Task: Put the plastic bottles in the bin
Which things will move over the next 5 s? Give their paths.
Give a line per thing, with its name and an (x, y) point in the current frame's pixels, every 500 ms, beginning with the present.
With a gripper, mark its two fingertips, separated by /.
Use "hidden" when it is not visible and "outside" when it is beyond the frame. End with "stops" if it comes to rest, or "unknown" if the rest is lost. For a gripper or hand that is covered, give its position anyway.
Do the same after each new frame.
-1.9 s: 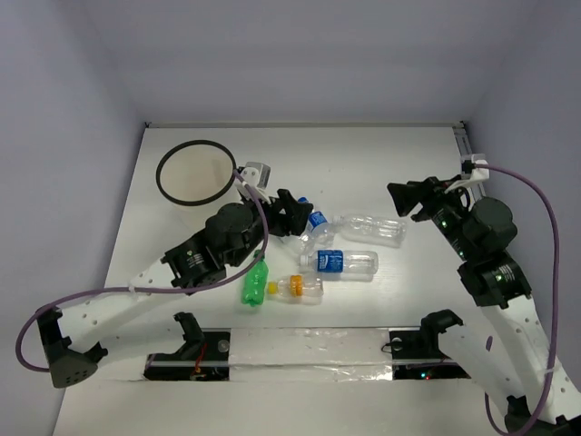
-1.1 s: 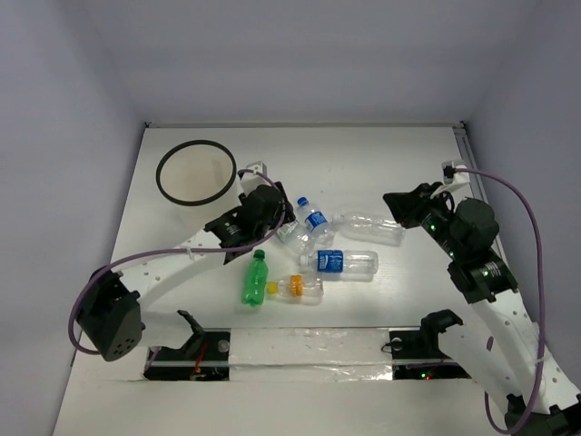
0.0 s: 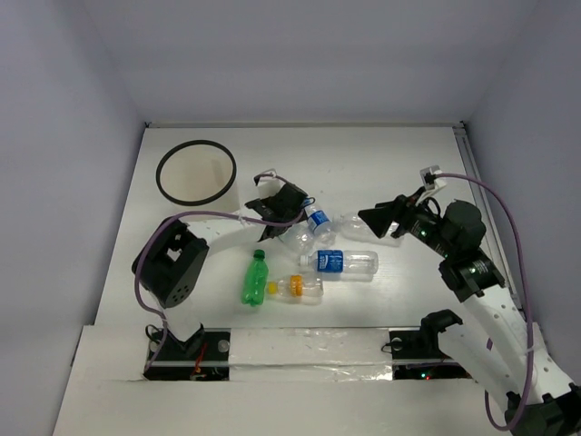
small clear bottle with white cap: (289, 231) (288, 230) (286, 229) (283, 213) (241, 183) (176, 152) hidden hidden (199, 187) stops
small bottle with blue cap: (319, 221) (319, 221) (319, 221) (318, 220) (318, 220) (318, 220) (318, 220) (318, 220) (318, 219) (316, 215) (298, 199)
robot's left gripper: (267, 223)/(296, 213) (269, 220)/(290, 213) (269, 217)/(287, 210) (267, 202)/(285, 195) (230, 142)/(253, 133) (144, 146)/(168, 134) (155, 153)/(184, 142) (161, 155)/(191, 141) (243, 186)/(264, 185) (239, 258)/(270, 253) (240, 270)/(270, 264)
robot's right gripper: (359, 211)/(374, 205) (357, 211)/(373, 205) (353, 210)/(365, 206) (347, 209)/(360, 206) (341, 196)/(355, 195) (341, 194)/(355, 192) (327, 206)/(346, 202) (312, 203)/(333, 198) (303, 208)/(324, 203) (302, 211)/(318, 207) (279, 149)/(297, 144)

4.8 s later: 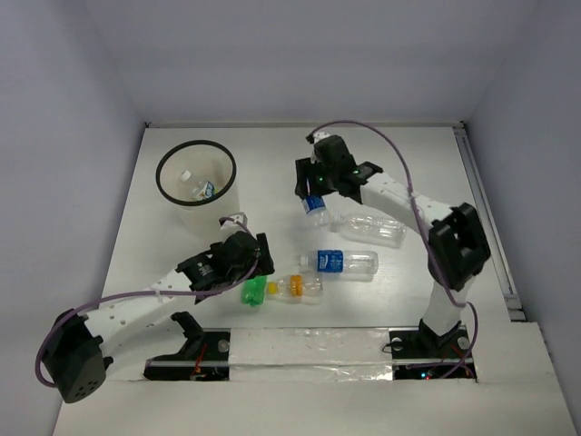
small bottle with blue cap: (313, 202) (275, 194) (237, 187) (212, 182) stops
green bottle: (255, 280) (255, 280) (255, 280) (255, 280) (255, 271) (245, 224) (221, 166) (201, 147) hidden (192, 185) (192, 185)
bottle with yellow cap and orange label: (297, 286) (297, 286) (297, 286) (297, 286) (297, 286) (297, 286) (297, 286) (297, 286) (295, 289) (291, 293) (265, 237)
robot's left gripper: (241, 267)/(271, 261) (239, 276)/(269, 270) (242, 272)/(270, 266) (244, 272)/(268, 266) (244, 272)/(261, 267) (244, 218)/(263, 213) (194, 152)/(215, 142) (178, 146)/(197, 136) (176, 152)/(207, 137) (174, 163)/(206, 151) (162, 184)/(194, 174)
robot's right gripper: (297, 192)/(314, 188) (224, 107)/(242, 101) (191, 130)/(210, 125) (187, 137)/(214, 127) (253, 155)/(276, 145) (312, 230)/(318, 225) (294, 276)/(304, 265) (283, 288)/(299, 268) (288, 301)/(304, 279) (282, 302)/(292, 288) (247, 256)/(260, 240)

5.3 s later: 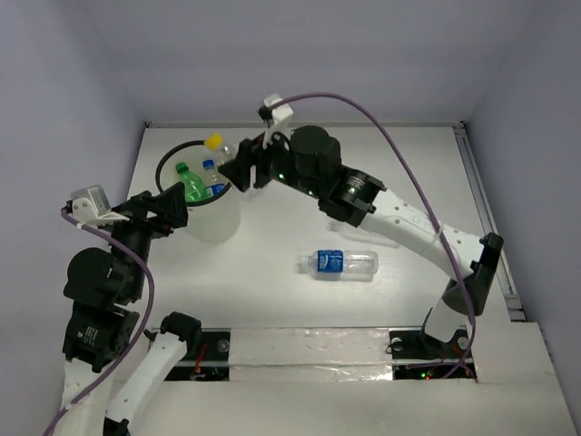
bottle with yellow cap and orange label: (235, 166) (197, 145) (202, 161) (206, 172) stops
large bottle with blue label: (340, 262) (340, 262) (340, 262) (340, 262) (340, 262) (340, 262) (340, 262) (340, 262) (340, 265) (341, 266) (322, 243)
robot's left gripper: (151, 189)/(182, 181) (158, 194)/(188, 188) (164, 198)/(193, 192) (212, 197)/(219, 196) (307, 254)/(309, 254) (311, 276)/(335, 262) (319, 275)/(342, 257) (310, 267)/(331, 247) (310, 259)/(329, 240) (316, 257)/(330, 243) (312, 253)/(324, 244)
robot's right gripper: (219, 167)/(236, 155) (179, 139)/(196, 132) (184, 144)/(208, 134) (248, 144)/(249, 144) (353, 162)/(354, 162) (357, 193)/(359, 193) (347, 206)/(348, 205) (340, 216)/(342, 215) stops

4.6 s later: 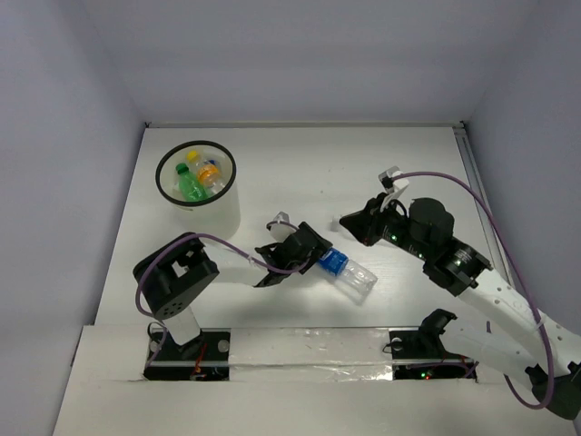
bottle with yellow cap and orange label: (207, 172) (207, 172) (207, 172) (207, 172) hidden hidden (201, 187) hidden (208, 190) stops
large bottle with blue label: (341, 266) (317, 238) (270, 200) (184, 166) (178, 182) (183, 184) (196, 198) hidden (198, 204) stops
large clear unlabelled bottle: (369, 227) (369, 227) (369, 227) (369, 227) (369, 227) (369, 227) (369, 227) (369, 227) (369, 227) (370, 231) (338, 209)
white bin with black rim: (200, 189) (200, 189) (200, 189) (198, 195) (195, 202) (196, 197) stops
robot's left gripper: (317, 256)/(329, 244) (306, 248)/(319, 240) (238, 175)/(255, 166) (135, 143)/(157, 131) (155, 150)/(174, 144) (167, 169)/(185, 161) (176, 188)/(210, 174) (179, 169)/(218, 154) (194, 203)/(225, 202) (199, 210)/(228, 214) (192, 211)/(222, 214)
robot's right gripper: (340, 219)/(341, 218) (343, 220)/(344, 219) (342, 220)/(344, 219) (341, 225)/(342, 223) (338, 230)/(340, 229) (337, 230)/(339, 228) (335, 229)/(337, 227) (326, 232)/(344, 225) (330, 221)/(357, 209) (348, 228)/(371, 210) (350, 231)/(365, 219)

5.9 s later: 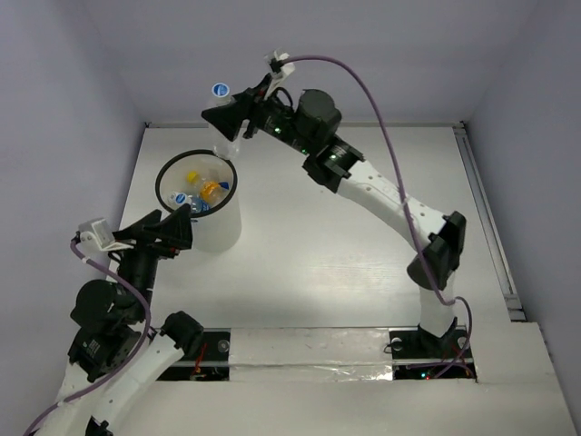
large clear unlabelled bottle: (225, 124) (201, 157) (193, 168) (198, 167) (195, 171) (193, 173) (184, 181) (184, 173) (189, 174) stops
robot's left gripper: (160, 208)/(187, 202) (152, 212)/(179, 203) (148, 212)/(176, 202) (138, 216)/(166, 203) (138, 216)/(166, 203) (138, 216)/(166, 202) (133, 215)/(161, 201) (136, 213)/(166, 200) (148, 206)/(179, 192) (149, 210)/(178, 192) (159, 211)/(186, 191)
robot's right gripper: (203, 112)/(219, 101) (179, 148)/(196, 136) (172, 166)/(195, 148) (176, 165)/(191, 153) (173, 168)/(190, 154) (173, 184)/(199, 164) (174, 159)/(202, 137) (230, 166)/(252, 148) (241, 165)/(247, 161) (205, 146)/(228, 128) (213, 179)/(224, 169)

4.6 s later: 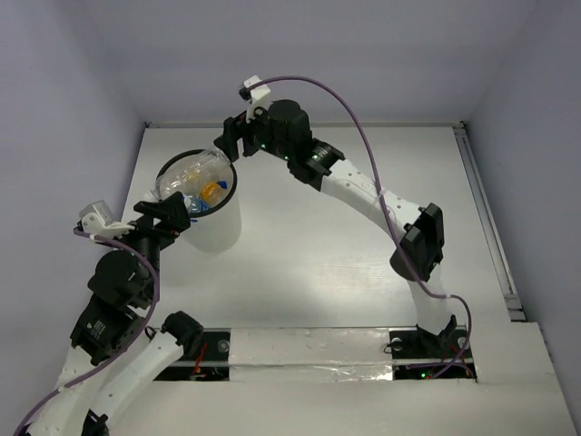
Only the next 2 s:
robot's left gripper: (151, 211)/(179, 191) (159, 212)/(186, 191) (159, 212)/(186, 192) (170, 209)/(199, 194) (190, 203)/(219, 197)
robot's right gripper: (213, 143)/(233, 128) (215, 182)/(225, 172) (217, 184)/(233, 168) (268, 174)/(268, 174) (403, 199)/(419, 192)

